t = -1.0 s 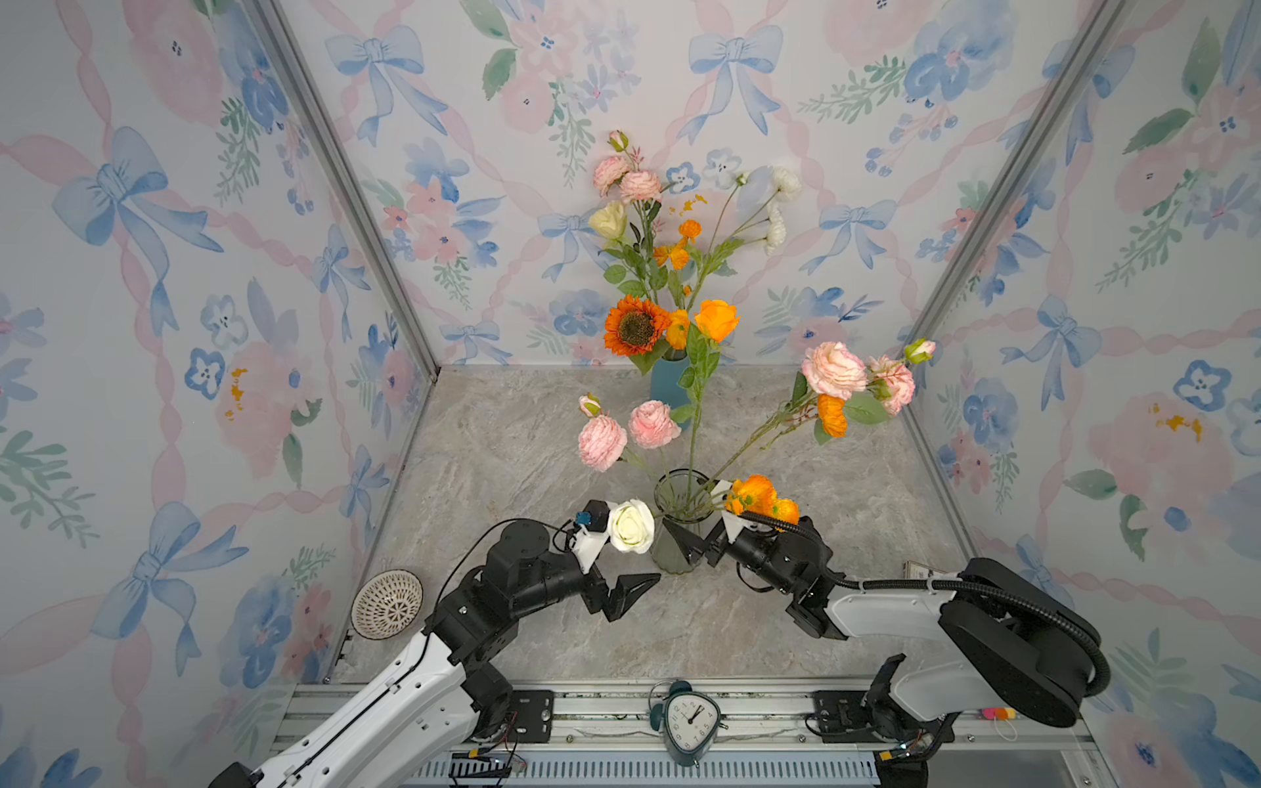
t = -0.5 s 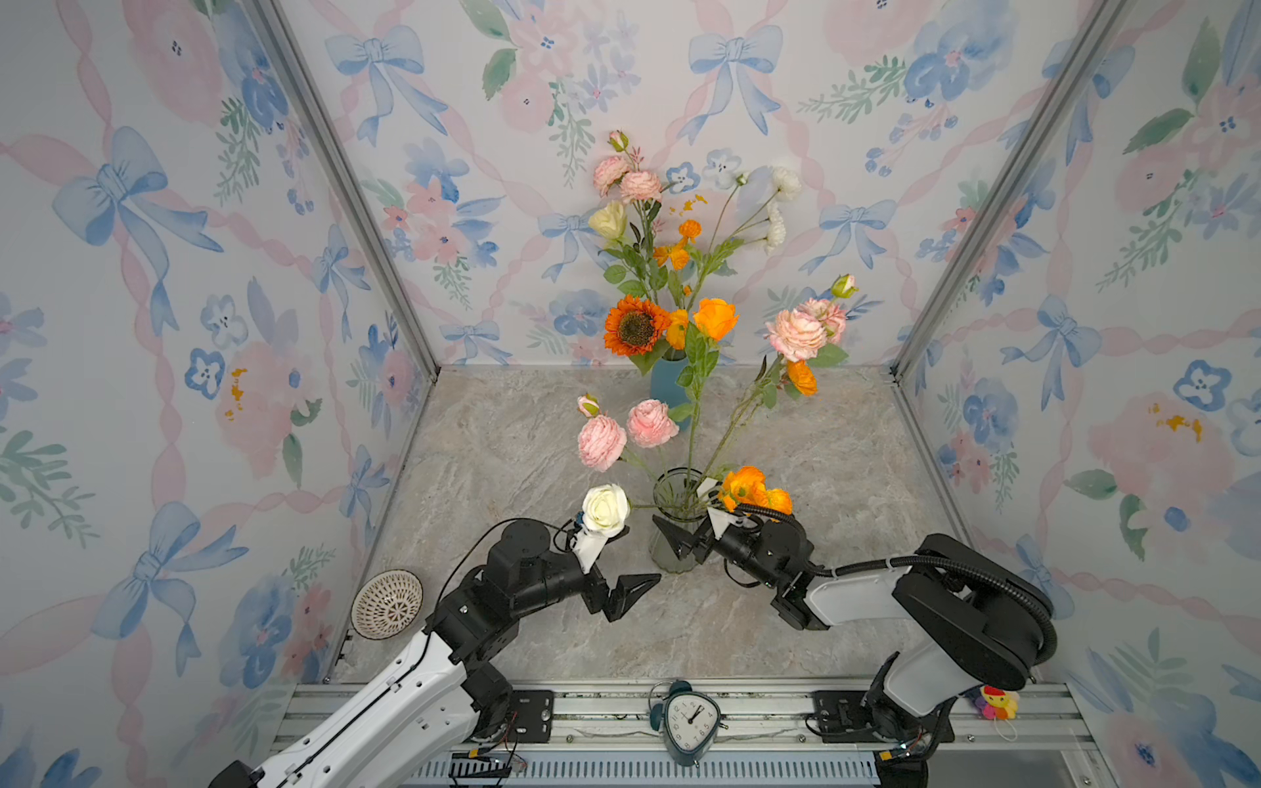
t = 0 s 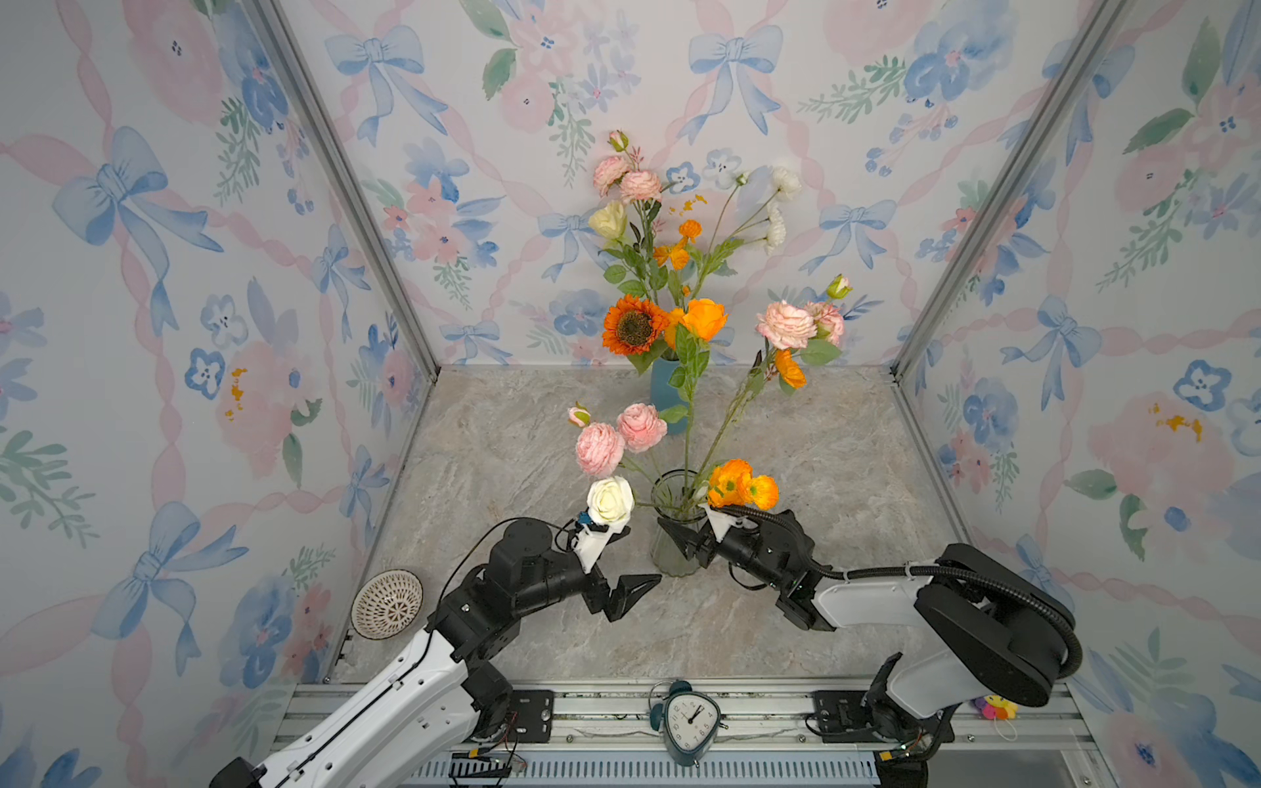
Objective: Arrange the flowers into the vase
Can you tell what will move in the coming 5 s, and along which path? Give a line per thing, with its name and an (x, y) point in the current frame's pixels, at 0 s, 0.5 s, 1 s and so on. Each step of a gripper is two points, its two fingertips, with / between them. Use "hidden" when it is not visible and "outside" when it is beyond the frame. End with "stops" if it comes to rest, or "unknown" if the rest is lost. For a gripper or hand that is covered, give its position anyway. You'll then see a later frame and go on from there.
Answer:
clear glass vase with flowers: (680, 522) (711, 528) (747, 527) (791, 497) (809, 442) (798, 397) (783, 388) stops
robot's left gripper: (629, 531)/(659, 577) (630, 530)/(660, 576) (640, 526)/(665, 576) (673, 502)/(692, 556) (689, 484)/(705, 539) (680, 467)/(698, 516) (679, 465)/(698, 514) (671, 455)/(695, 503) (657, 444)/(687, 491) (653, 440)/(684, 487) (620, 417)/(660, 458)
robot's right gripper: (659, 519)/(681, 492) (681, 525)/(704, 495) (729, 527)/(756, 499) (769, 485)/(801, 468) (805, 418)/(839, 410) (789, 371)/(820, 365) (772, 366)/(800, 360) (769, 367)/(796, 361) (768, 363)/(804, 356) (770, 379)/(810, 373) (768, 431)/(809, 423)

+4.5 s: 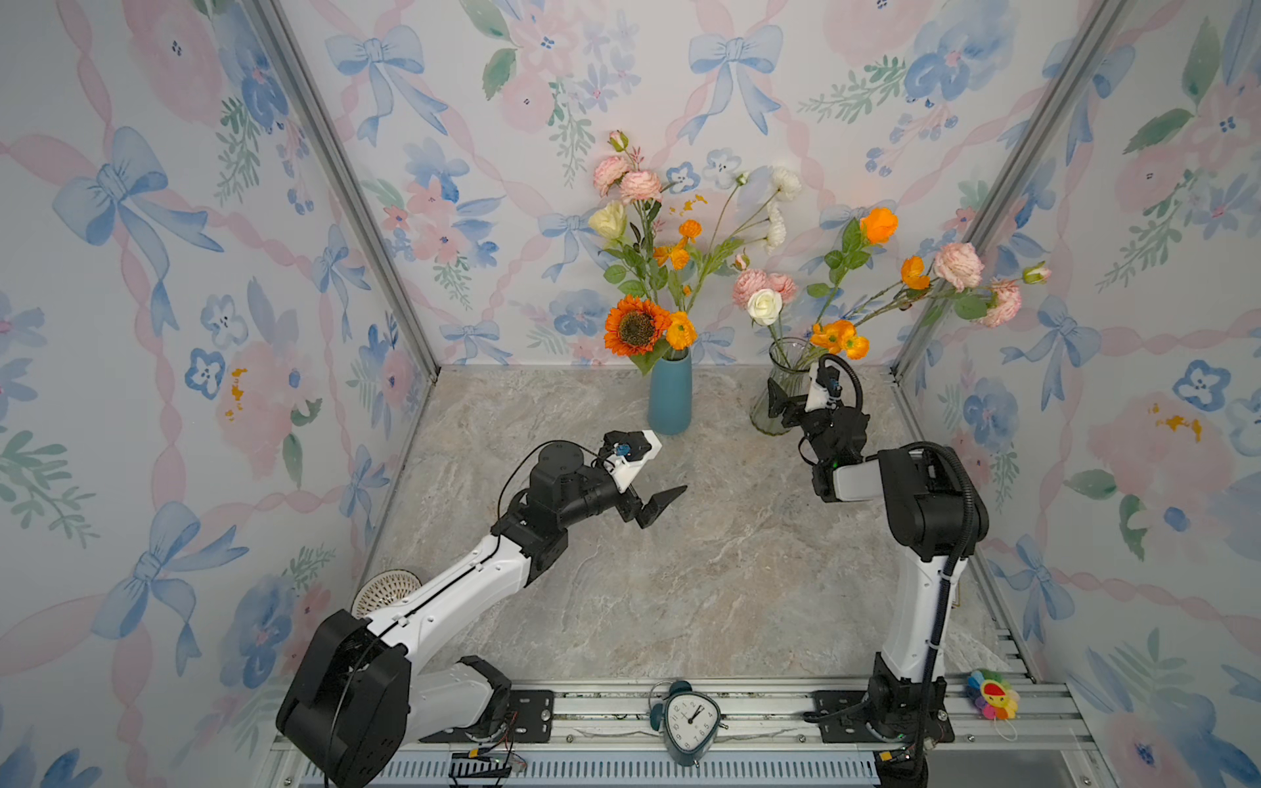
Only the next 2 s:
robot's left gripper: (653, 440)/(684, 487) (620, 417)/(660, 458) (491, 439)/(548, 437) (472, 501)/(526, 491) (480, 495)/(532, 488)
robot's right gripper: (770, 379)/(810, 373) (768, 431)/(809, 423) (817, 455)/(868, 454) (832, 494)/(882, 502) (801, 492)/(849, 488)

